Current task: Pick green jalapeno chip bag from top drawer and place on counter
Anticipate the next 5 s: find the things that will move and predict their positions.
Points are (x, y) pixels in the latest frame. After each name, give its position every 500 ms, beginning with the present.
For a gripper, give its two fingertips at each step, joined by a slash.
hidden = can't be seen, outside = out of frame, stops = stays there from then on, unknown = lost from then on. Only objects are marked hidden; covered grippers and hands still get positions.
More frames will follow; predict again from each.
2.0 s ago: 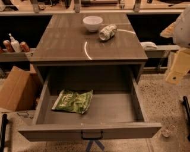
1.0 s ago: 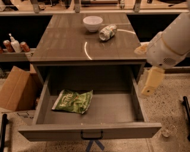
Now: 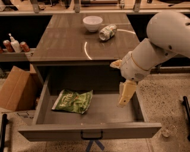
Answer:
green jalapeno chip bag: (73, 102) (73, 102) (73, 102) (73, 102) (73, 102) (73, 101) (72, 98) (73, 94) (75, 90) (78, 90) (84, 88)
robot gripper: (120, 106)/(110, 65) (114, 106)/(107, 70) (105, 105)/(102, 72) (93, 106)/(94, 75) (86, 108)/(88, 78) (85, 111)/(86, 86) (85, 113)/(85, 96) (85, 109)/(86, 99) (86, 103)/(86, 97) (89, 103)/(89, 96) (96, 103)/(96, 93)

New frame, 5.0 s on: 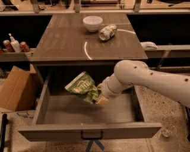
green jalapeno chip bag: (84, 88) (87, 90) (85, 84) (81, 76) (78, 70) (72, 60) (62, 50) (56, 44) (49, 39) (45, 36) (45, 41)
robot gripper: (96, 103)/(96, 93) (100, 105)/(100, 93) (100, 100)/(99, 87) (98, 93)/(97, 79) (96, 87)/(95, 73) (89, 77)/(88, 62) (81, 64)/(79, 50) (74, 59)/(72, 46) (66, 54)/(65, 41) (61, 51)/(60, 37) (58, 49)/(56, 32)

